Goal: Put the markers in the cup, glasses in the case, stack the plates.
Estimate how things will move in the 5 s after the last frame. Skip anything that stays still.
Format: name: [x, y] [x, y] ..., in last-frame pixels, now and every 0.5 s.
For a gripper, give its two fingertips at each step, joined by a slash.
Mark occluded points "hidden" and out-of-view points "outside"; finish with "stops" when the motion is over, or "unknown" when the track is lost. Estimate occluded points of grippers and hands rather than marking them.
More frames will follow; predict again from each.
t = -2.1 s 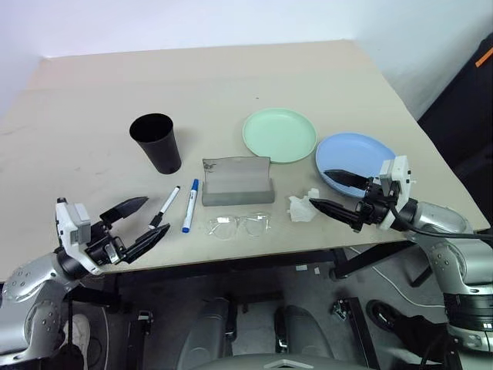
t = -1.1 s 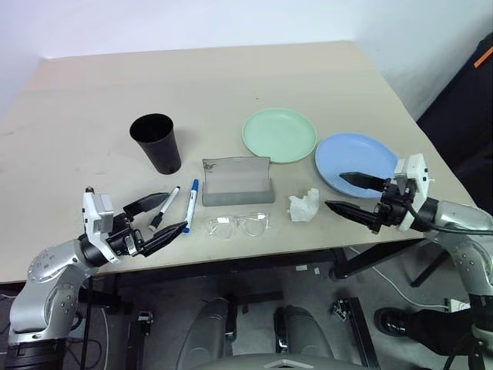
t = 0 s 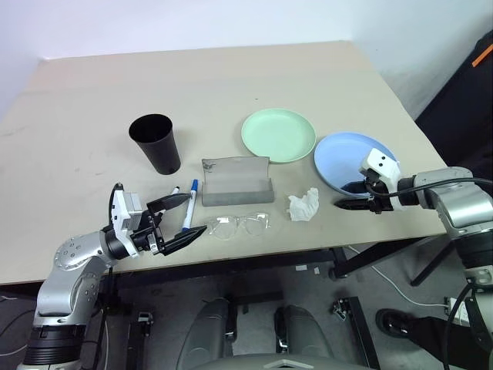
blue plate: [355, 164] [352, 150] [347, 133] [302, 113] [280, 116] [270, 127] [272, 132] stops
crumpled white tissue: [303, 206] [303, 206] [303, 206] [302, 205] [298, 203] [298, 203] [298, 203] [299, 203] [300, 204] [303, 192] [300, 139]
left gripper: [191, 195]/[207, 227] [191, 192]/[208, 224] [192, 189]/[209, 220] [189, 191]/[207, 221] [184, 190]/[203, 220] [183, 189]/[203, 218] [183, 185]/[203, 214] [181, 184]/[201, 213] [174, 188]/[193, 216] [171, 190]/[191, 219] [170, 191]/[190, 220]
right gripper: [341, 187]/[334, 203] [340, 170]/[337, 178] [340, 146]/[337, 152] [294, 128]/[292, 133] [273, 136]/[271, 141] [265, 136]/[260, 152] [275, 120]/[264, 145] [292, 129]/[281, 151] [302, 182]/[296, 202] [307, 183]/[299, 193] [302, 134]/[298, 137]

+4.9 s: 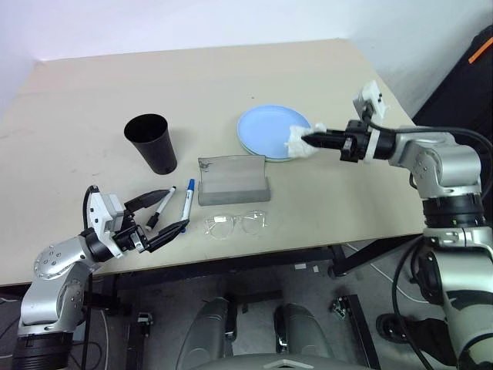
blue plate: [274, 132] [274, 131] [273, 131] [273, 131] [273, 130] [273, 129] [273, 129] [273, 129] [273, 129] [269, 129] [263, 129]
crumpled white tissue: [303, 141] [288, 133] [287, 137] [287, 138] [287, 137] [287, 136] [287, 136] [287, 136] [286, 136] [282, 136] [277, 136]
clear glasses: [235, 224] [235, 224] [235, 224] [235, 224] [235, 224] [235, 224] [235, 223] [235, 223] [234, 209] [231, 177] [229, 173]
left gripper: [170, 191]/[190, 220] [170, 189]/[191, 219] [168, 188]/[191, 217] [160, 189]/[184, 217] [159, 192]/[182, 220] [162, 191]/[185, 220] [164, 193]/[187, 221] [165, 193]/[187, 221] [165, 193]/[187, 221] [163, 194]/[186, 222] [161, 195]/[185, 222]
right gripper: [306, 136]/[301, 139] [287, 126]/[283, 129] [286, 114]/[270, 125] [255, 150]/[254, 173] [236, 195]/[243, 221] [234, 212]/[237, 238] [232, 215]/[235, 236] [230, 218]/[232, 229] [228, 205]/[230, 209] [226, 173]/[227, 178] [226, 170]/[226, 174]

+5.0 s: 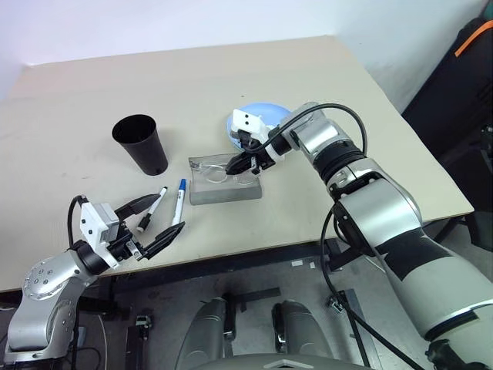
clear glasses: [229, 173] [225, 183] [223, 185] [223, 186] [224, 186] [224, 186] [224, 186] hidden hidden hidden hidden
grey glasses case: [224, 180] [224, 180] [224, 180] [224, 180] [224, 180] [224, 180] [224, 180] [224, 183] [224, 190] stops
left gripper: [161, 195]/[185, 222] [160, 196]/[185, 223] [161, 197]/[185, 226] [161, 198]/[185, 226] [161, 197]/[185, 226] [161, 192]/[186, 220] [158, 194]/[183, 222] [153, 198]/[179, 225] [153, 199]/[178, 227] [151, 199]/[176, 226] [127, 192]/[156, 214]
right gripper: [226, 170]/[226, 174] [221, 182]/[222, 187] [220, 185]/[221, 190] [221, 183]/[222, 193] [217, 167]/[217, 183] [218, 126]/[217, 132] [226, 136]/[225, 140] [226, 157]/[225, 161] [223, 176]/[222, 180] [216, 187]/[216, 191] [213, 177]/[212, 180]

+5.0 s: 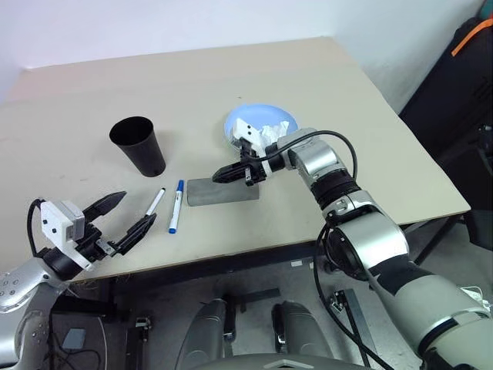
crumpled white tissue: [274, 136] [274, 136] [274, 136] [274, 136] [274, 136] [274, 136] [276, 136] [279, 136] [279, 136] [281, 136] [284, 136]
black-capped white marker: [150, 210] [150, 210] [150, 210] [150, 210] [151, 210] [154, 204] [148, 145] [136, 82] [127, 78] [125, 92] [153, 133]
left gripper: [127, 192]/[156, 214] [114, 194]/[144, 208] [122, 200]/[152, 212] [134, 203]/[163, 213] [143, 214]/[160, 216] [148, 207]/[154, 210] [142, 154]/[149, 156] [132, 94]/[141, 97] [125, 93]/[133, 95] [122, 102]/[131, 104] [111, 102]/[143, 109]
right gripper: [213, 177]/[212, 180] [223, 163]/[222, 167] [229, 158]/[228, 162] [235, 156]/[233, 160] [237, 155]/[236, 159] [240, 156]/[238, 160] [242, 156]/[240, 160] [244, 156]/[243, 160] [247, 152]/[246, 156] stops

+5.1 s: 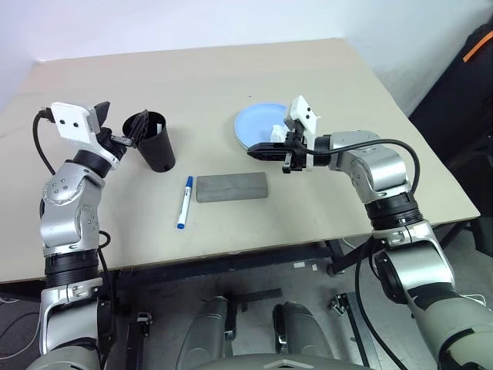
blue-capped white marker: [184, 203] [184, 203] [184, 203] [184, 203] [180, 202] [167, 201] [162, 194] [163, 163] [149, 129] [129, 95] [117, 74]
left gripper: [109, 102]/[146, 109] [122, 128]/[158, 137] [137, 160]/[170, 168] [151, 193]/[182, 199] [161, 199]/[185, 205] [159, 205]/[171, 206] [155, 197]/[163, 200] [157, 169]/[164, 172] [145, 138]/[153, 140] [126, 107]/[135, 108] [114, 86]/[124, 87]
right gripper: [248, 150]/[246, 153] [252, 146]/[249, 154] [256, 141]/[252, 154] [261, 136]/[255, 155] [260, 138]/[254, 157] [261, 141]/[255, 160] [260, 139]/[254, 158] [260, 137]/[254, 156] [265, 119]/[258, 138] stops

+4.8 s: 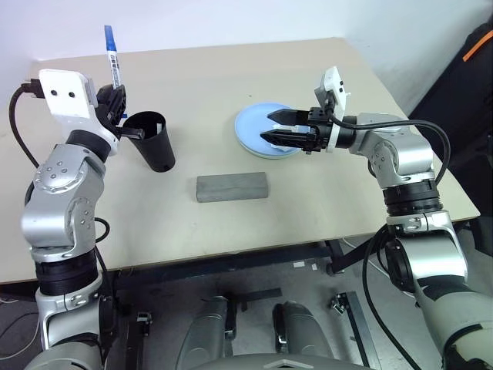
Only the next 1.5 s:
blue-capped white marker: [116, 72] [120, 78] [134, 93] [154, 130]
left gripper: [114, 85]/[123, 86] [116, 88]/[126, 89] [124, 97]/[137, 99] [126, 106]/[148, 113]

